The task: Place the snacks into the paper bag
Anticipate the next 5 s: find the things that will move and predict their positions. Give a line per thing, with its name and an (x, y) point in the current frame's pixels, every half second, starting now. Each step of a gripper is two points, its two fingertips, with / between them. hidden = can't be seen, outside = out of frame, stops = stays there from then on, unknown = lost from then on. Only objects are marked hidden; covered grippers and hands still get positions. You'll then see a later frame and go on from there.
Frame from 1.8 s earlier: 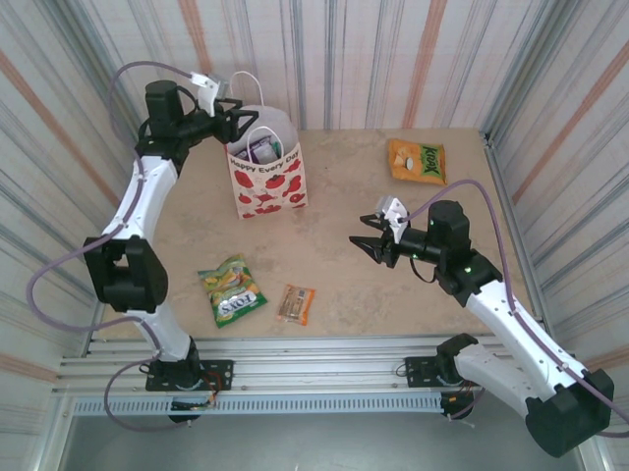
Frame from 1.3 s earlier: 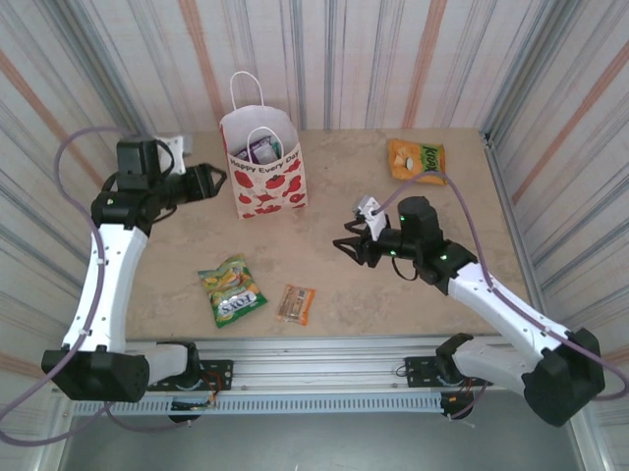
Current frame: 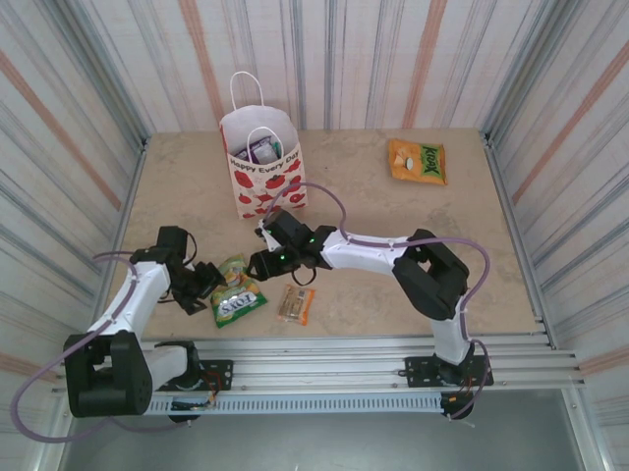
green Fox's candy packet: (232, 290) (242, 288) (252, 286) (252, 286) (252, 286) (253, 285) (253, 283) (247, 278) (261, 258) (276, 238) (289, 222)
robot's left gripper: (206, 305)/(226, 285) (214, 308)/(234, 291) (228, 294)/(250, 278) (220, 295)/(233, 276) (231, 293)/(241, 275) (236, 293)/(244, 279) (237, 289)/(241, 283) (235, 277)/(237, 274) (245, 255)/(247, 254) (265, 239)/(267, 239) (278, 222)/(279, 223)
robot's right gripper: (250, 274)/(269, 268) (250, 279)/(270, 273) (267, 270)/(287, 267) (259, 269)/(277, 266) (258, 274)/(272, 271) (260, 272)/(268, 272) (258, 271)/(271, 271) (265, 255)/(281, 255) (275, 253)/(291, 250) (299, 235)/(315, 229) (303, 230)/(311, 221)

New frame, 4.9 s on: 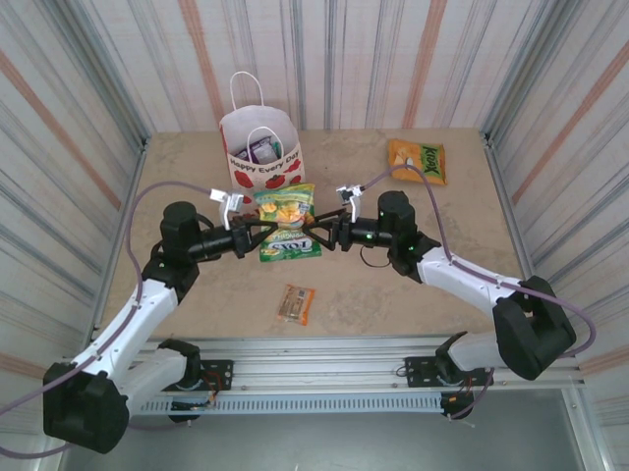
green Fox's candy packet: (288, 223) (295, 220) (302, 210) (313, 169) (310, 110) (280, 100) (265, 132) (262, 156) stops
robot's left gripper: (275, 225)/(276, 226) (285, 219)/(286, 220) (274, 212)/(286, 220) (229, 218)/(251, 212) (221, 222)/(243, 213) (217, 219)/(239, 209) (216, 218)/(238, 208) (220, 216)/(241, 207) (259, 230)/(277, 226) (302, 233)/(320, 234) (337, 220)/(357, 226)
robot's right gripper: (304, 230)/(313, 221) (304, 228)/(307, 223) (309, 223)/(310, 221) (321, 178)/(324, 175) (317, 121)/(320, 118) (293, 98)/(295, 95) (265, 123)/(272, 114) (276, 129)/(287, 117) (326, 159)/(342, 153) (422, 158)/(438, 166) (448, 161)/(463, 173)

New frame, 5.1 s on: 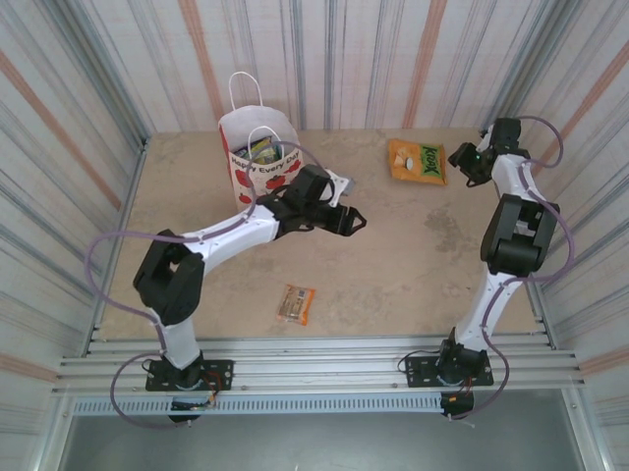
orange Krax snack packet: (417, 162) (417, 162) (417, 162) (416, 164) (416, 167) (418, 173) (395, 192) (355, 228) (346, 237) (343, 237) (337, 192)
robot's left gripper: (344, 217)/(363, 223) (361, 209)/(380, 215) (363, 211)/(382, 216) (361, 207)/(379, 212) (357, 209)/(376, 213) (343, 209)/(362, 214) (325, 211)/(341, 221) (316, 218)/(326, 237) (326, 227)/(331, 242) (332, 234)/(334, 239) (331, 199)/(331, 199)
robot's right gripper: (449, 159)/(463, 170) (446, 157)/(456, 165) (442, 163)/(448, 169) (442, 167)/(442, 167) (443, 163)/(443, 163) (432, 168)/(432, 168) (404, 181)/(404, 181) (372, 214)/(372, 213) (364, 221)/(364, 221) (365, 218)/(365, 218) (387, 203)/(399, 189)

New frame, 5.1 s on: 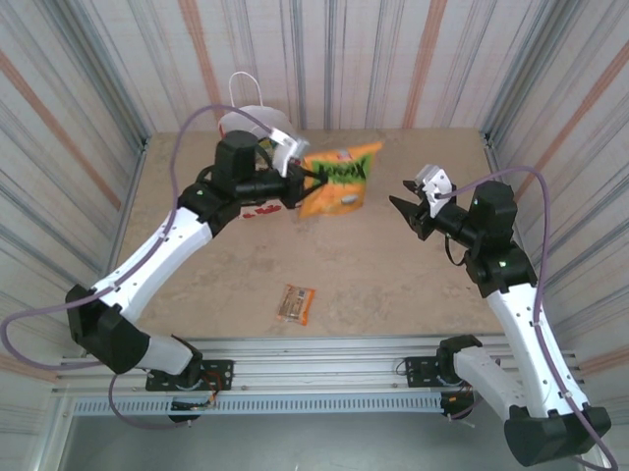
orange Krax snack packet: (336, 181) (269, 92) (223, 69) (247, 111) (265, 127) (260, 133) (265, 147) (267, 154) (267, 154) (265, 152) (263, 151)
robot's left gripper: (325, 180)/(325, 180) (259, 100)/(259, 100) (216, 76)/(216, 76) (240, 112)/(240, 112) (257, 125)/(257, 125) (246, 135)/(249, 134) (232, 127)/(244, 125) (254, 131)/(268, 133) (260, 142)/(275, 147) (271, 149)/(273, 150) (258, 143)/(265, 144)
robot's right gripper: (391, 198)/(403, 185) (379, 195)/(391, 183) (374, 196)/(385, 185) (369, 200)/(380, 189) (368, 202)/(378, 191) (366, 204)/(376, 192) (366, 205)/(376, 193) stops

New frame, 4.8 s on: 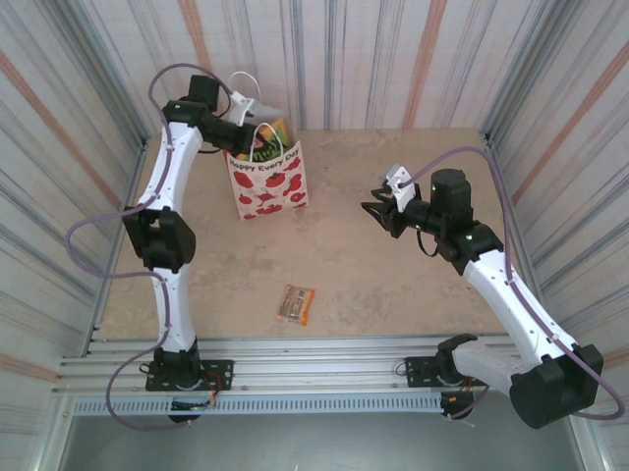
small orange and clear snack packet: (296, 304) (296, 304) (296, 304) (296, 304) (296, 304) (296, 304) (296, 304) (296, 304) (295, 304) (296, 275) (297, 227)
robot's left gripper: (267, 147)/(268, 147) (249, 136)/(263, 139) (259, 123)/(266, 127) (260, 147)/(268, 150) (253, 148)/(264, 152) (240, 121)/(262, 129) (223, 177)/(246, 182) (227, 268)/(248, 268) (246, 296)/(264, 292) (251, 292)/(269, 288) (250, 272)/(268, 268)
robot's right gripper: (363, 205)/(372, 195) (363, 205)/(371, 194) (360, 205)/(369, 194) (360, 205)/(369, 194) (360, 205)/(368, 195) (350, 212)/(359, 199) (325, 234)/(336, 224) (308, 284)/(322, 282) (304, 298)/(319, 301) (301, 302)/(306, 303) (309, 284)/(310, 284)

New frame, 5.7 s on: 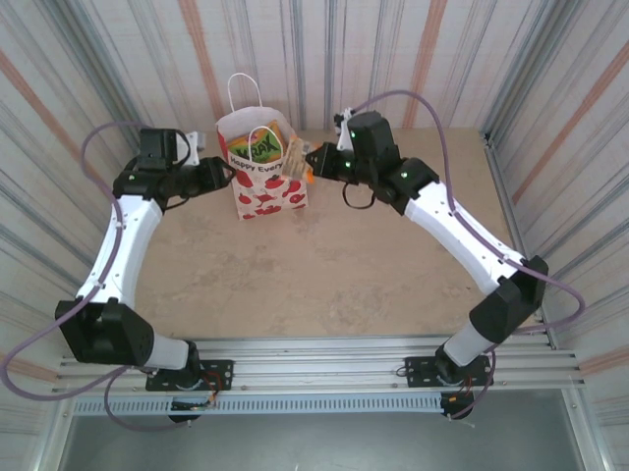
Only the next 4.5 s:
orange Krax snack packet: (258, 151) (258, 151) (258, 151) (259, 152) (260, 153) (263, 156) (271, 173) (276, 196) stops
small orange and clear snack packet: (300, 160) (294, 157) (288, 155) (286, 154) (286, 155) (288, 159) (296, 171) (303, 199) (304, 204) (304, 204)
white paper bag with red print: (265, 164) (265, 164) (265, 164) (265, 164) (266, 165) (269, 171) (275, 192) (283, 211) stops
robot's left gripper: (216, 179)/(234, 173) (203, 147)/(221, 140) (217, 134)/(233, 132) (237, 122)/(250, 133) (267, 138)/(271, 143) (272, 141)/(272, 142) (291, 168)/(291, 169) (295, 185)/(302, 203) (268, 189)/(286, 202) (235, 191)/(259, 195)
robot's right gripper: (308, 159)/(309, 159) (298, 99)/(299, 100) (279, 118)/(288, 121) (293, 117)/(306, 120) (292, 123)/(307, 125) (292, 125)/(308, 124) (300, 136)/(317, 134) (299, 160)/(317, 155) (301, 171)/(319, 164) (303, 173)/(307, 172)

